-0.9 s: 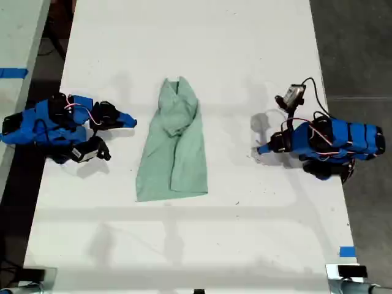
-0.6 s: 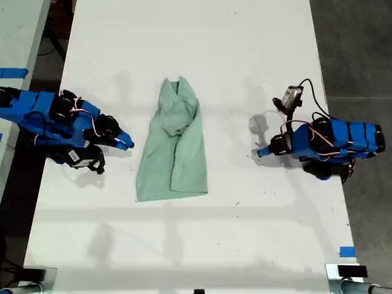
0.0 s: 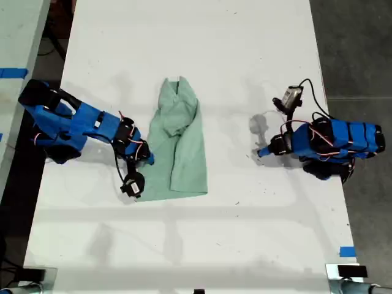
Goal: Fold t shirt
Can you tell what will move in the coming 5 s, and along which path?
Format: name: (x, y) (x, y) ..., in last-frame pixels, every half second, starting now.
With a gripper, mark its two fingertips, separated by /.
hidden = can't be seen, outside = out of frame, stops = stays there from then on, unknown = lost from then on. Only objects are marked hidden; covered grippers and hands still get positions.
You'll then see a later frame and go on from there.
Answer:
green cloth: (175, 148) (153, 151) (158, 150) (167, 147) (173, 145) (178, 143) (174, 147) stops
robot's left gripper: (139, 164)/(149, 165) (126, 156)/(126, 156) (148, 154)/(149, 155) (171, 160)/(181, 162) (169, 152)/(178, 155) (180, 148)/(188, 149) (167, 154)/(176, 158) (160, 148)/(169, 152) (143, 142)/(147, 142) (134, 146)/(134, 146) (133, 139)/(134, 139)

